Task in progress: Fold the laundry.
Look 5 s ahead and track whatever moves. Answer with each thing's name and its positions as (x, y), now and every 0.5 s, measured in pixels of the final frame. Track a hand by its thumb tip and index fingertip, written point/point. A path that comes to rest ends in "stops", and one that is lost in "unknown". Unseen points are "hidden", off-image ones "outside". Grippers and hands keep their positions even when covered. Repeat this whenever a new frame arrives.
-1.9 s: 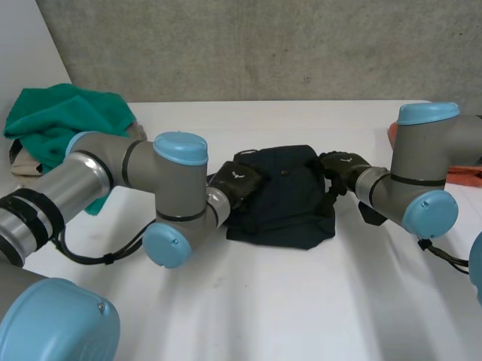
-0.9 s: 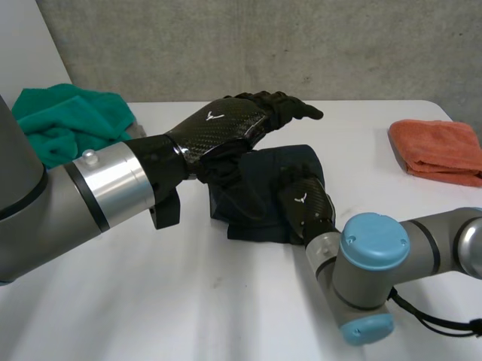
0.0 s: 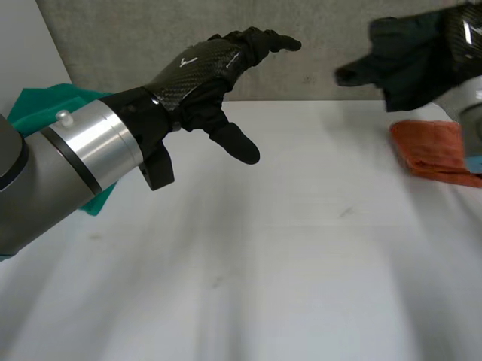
dark folded shorts: (418, 59) (440, 138) stops
green towel: (74, 141) (74, 141) (75, 143) (78, 144) (66, 74) (277, 238) (267, 236) (260, 155) (265, 107) (286, 218) (285, 215)
left robot hand: (255, 159)/(300, 46) (264, 180)/(307, 75) (187, 160)/(217, 66) (62, 134)/(64, 71) (36, 36)/(53, 17) (244, 244)/(270, 171) (198, 268)/(220, 193) (185, 160)/(197, 130) (186, 112)/(208, 81) (224, 274)/(256, 195) (207, 259)/(232, 178)
right robot hand: (444, 53)/(437, 15) (480, 154)/(480, 119) outside (329, 174)/(306, 102) (351, 202)/(328, 136) (368, 197)/(349, 129) (324, 262)/(296, 197) (308, 183)/(289, 136) (324, 116)/(308, 77) (339, 237)/(317, 188) (322, 249)/(304, 209)

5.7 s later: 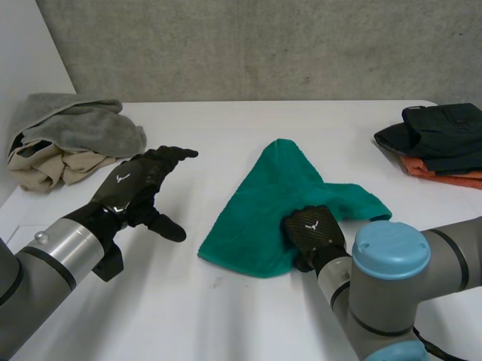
green towel: (285, 211) (283, 202) (274, 205) (259, 215) (245, 226) (259, 205) (269, 185) (258, 153) (242, 102) (250, 187) (249, 190)
left robot hand: (182, 238)/(197, 154) (208, 255)/(217, 184) (205, 255)/(212, 191) (183, 244)/(192, 183) (161, 232)/(171, 175) (144, 204)/(152, 170) (130, 171)/(138, 156) (129, 122)/(137, 110) (122, 116)/(134, 91) (136, 244)/(157, 184) (113, 239)/(123, 204)
right robot hand: (298, 265)/(287, 238) (294, 186)/(280, 159) (311, 162)/(298, 137) (343, 174)/(333, 152) (374, 187)/(368, 167) (403, 153)/(393, 133) (420, 123)/(409, 103) (398, 106)/(389, 89) (395, 105)/(387, 89) (395, 198)/(389, 182) (397, 202)/(389, 184)

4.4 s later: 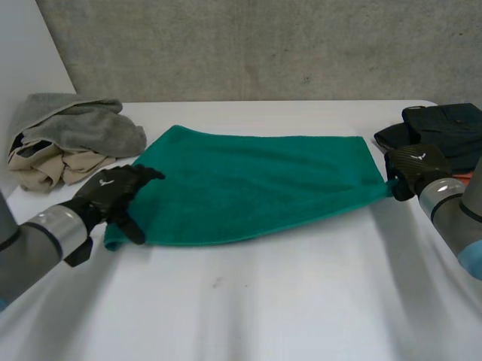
green towel: (250, 186) (249, 190) (252, 200) (265, 236) (251, 198) (242, 170) (252, 187) (262, 203) (270, 216) (283, 217) (296, 222)
left robot hand: (141, 241)/(165, 177) (116, 247)/(128, 204) (102, 230)/(109, 217) (101, 274)/(124, 257) (118, 231)/(132, 216) (131, 197)/(139, 180) (129, 196)/(144, 163) (128, 195)/(150, 147) (132, 199)/(160, 137) (146, 213)/(176, 146) (150, 213)/(179, 142)
right robot hand: (397, 196)/(391, 180) (393, 203)/(386, 185) (416, 211)/(401, 193) (437, 253)/(406, 233) (401, 210)/(382, 192) (375, 179)/(365, 159) (390, 188)/(377, 156) (404, 198)/(389, 153) (420, 209)/(405, 164) (395, 200)/(379, 186) (320, 180)/(295, 158)

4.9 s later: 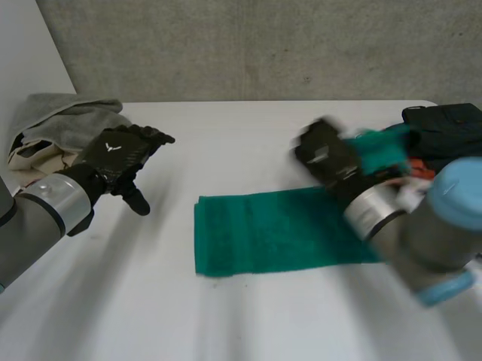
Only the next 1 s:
green towel: (303, 220) (271, 232) (256, 229)
left robot hand: (145, 211)/(174, 141) (166, 222)/(197, 150) (170, 229)/(202, 156)
right robot hand: (324, 167)/(300, 156) (307, 232)/(276, 164) (246, 251)/(224, 216)

